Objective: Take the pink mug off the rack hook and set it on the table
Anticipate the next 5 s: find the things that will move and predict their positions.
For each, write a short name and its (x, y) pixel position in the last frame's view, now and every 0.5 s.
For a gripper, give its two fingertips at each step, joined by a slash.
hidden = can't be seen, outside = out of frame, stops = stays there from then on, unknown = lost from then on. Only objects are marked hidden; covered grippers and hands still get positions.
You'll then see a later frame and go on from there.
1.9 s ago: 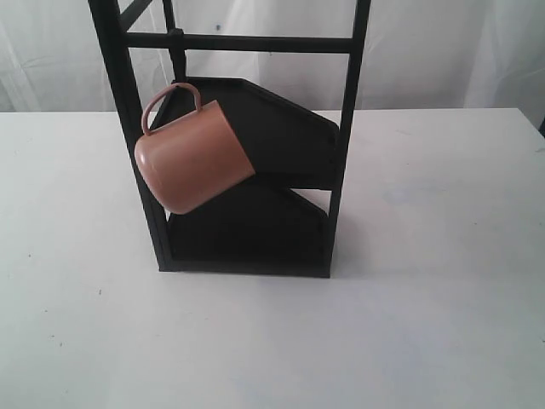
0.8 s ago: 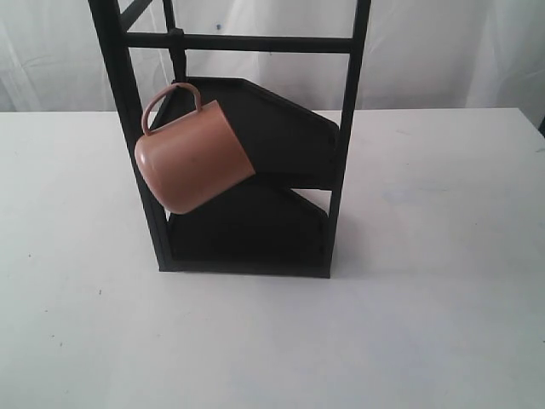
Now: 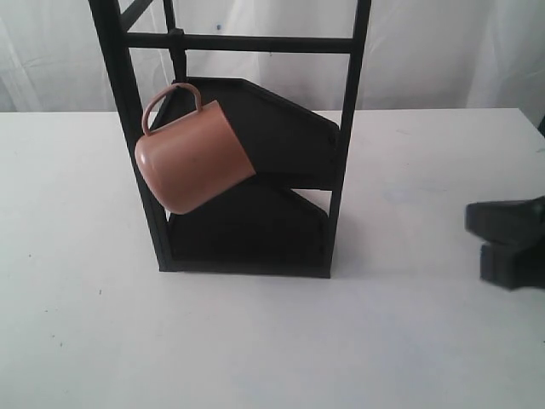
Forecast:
pink mug: (192, 154) (192, 154) (192, 154) (192, 154) (192, 154) (192, 154) (190, 153) (188, 154) (184, 146) (135, 192) hidden
robot's right gripper: (472, 217)/(472, 217) (324, 350)/(324, 350) (222, 185)/(225, 180) (191, 228)/(232, 157) (210, 211)/(245, 141) (224, 180)/(260, 118) (219, 184)/(253, 129) (192, 209)/(225, 153) (192, 202)/(209, 173) (149, 207)/(151, 200) outside

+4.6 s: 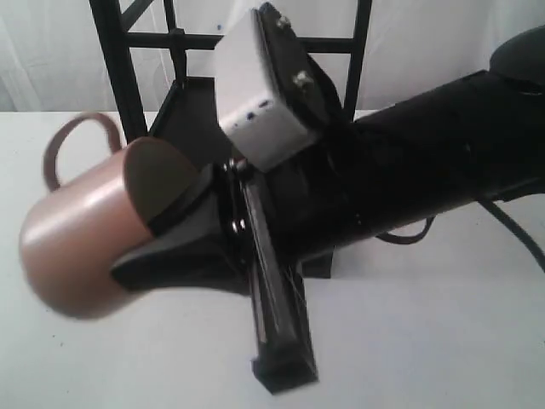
pink mug: (106, 223) hidden hidden hidden (219, 278) (218, 298) (216, 310) (213, 321) (214, 325) stops
robot's right gripper: (115, 271)/(117, 263) outside outside (266, 324)/(268, 317) (193, 288)/(198, 283) (186, 315)/(191, 311) (172, 330)/(177, 326) (184, 343)/(188, 339) (177, 342)/(182, 338) (183, 348)/(188, 344) (179, 351)/(193, 338)

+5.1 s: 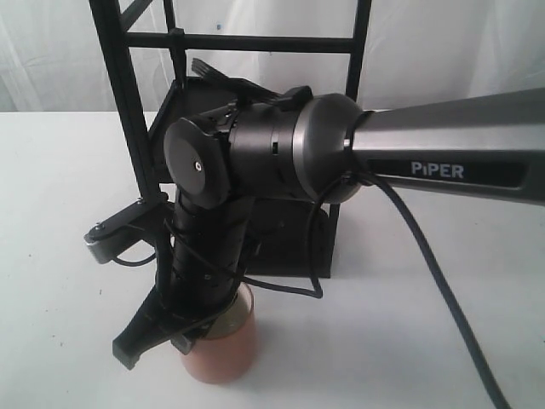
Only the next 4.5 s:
robot's right gripper: (179, 351)/(193, 338) (174, 281)/(189, 267) (446, 164)/(456, 146) outside outside outside outside outside outside outside

